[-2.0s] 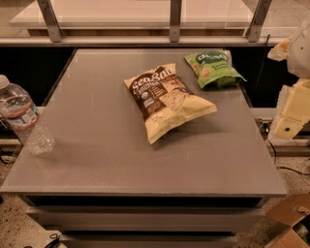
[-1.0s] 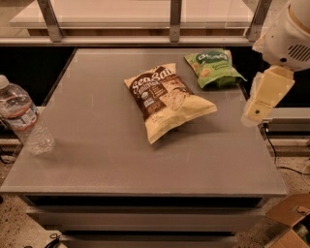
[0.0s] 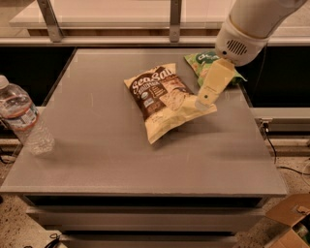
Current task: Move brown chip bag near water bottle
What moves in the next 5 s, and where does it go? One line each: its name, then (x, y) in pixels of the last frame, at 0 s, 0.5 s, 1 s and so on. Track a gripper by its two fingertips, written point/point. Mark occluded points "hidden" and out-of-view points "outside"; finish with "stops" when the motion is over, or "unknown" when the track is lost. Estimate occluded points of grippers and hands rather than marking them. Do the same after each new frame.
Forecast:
brown chip bag: (167, 101) (167, 101) (167, 101) (167, 100) (167, 99) (167, 96) (166, 91) (175, 84) (177, 77) (164, 75) (158, 74)
robot gripper: (201, 107)/(205, 96) (183, 106)/(189, 94) (171, 105)/(178, 94) (165, 105)/(173, 95) (163, 104)/(171, 95) (162, 103)/(170, 95) (165, 98)/(169, 94) (171, 88)/(174, 84) (170, 78)/(173, 75) (158, 74)/(161, 71) (152, 72)/(155, 70)

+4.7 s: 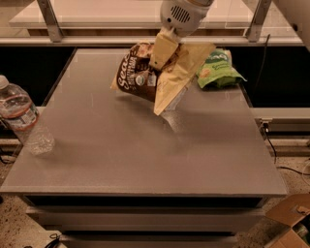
brown chip bag: (160, 74) (157, 74) (148, 77) (135, 81) (126, 84) (119, 87) (112, 89) (104, 93) (95, 98) (87, 100) (83, 101)
robot gripper: (154, 72)/(157, 69) (151, 73)/(154, 70) (142, 75)/(145, 72) (129, 79)/(133, 76) (121, 82)/(124, 79) (114, 85)/(117, 82) (107, 88)/(110, 85) (99, 92)/(102, 89) (90, 96)/(93, 93) (82, 98)/(85, 95) (77, 99)/(80, 96)

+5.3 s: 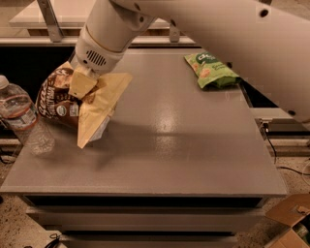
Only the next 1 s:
brown chip bag: (81, 102) (82, 105) (89, 114)
robot gripper: (75, 100)/(78, 97) (72, 104)/(78, 98) (65, 117)/(80, 102)

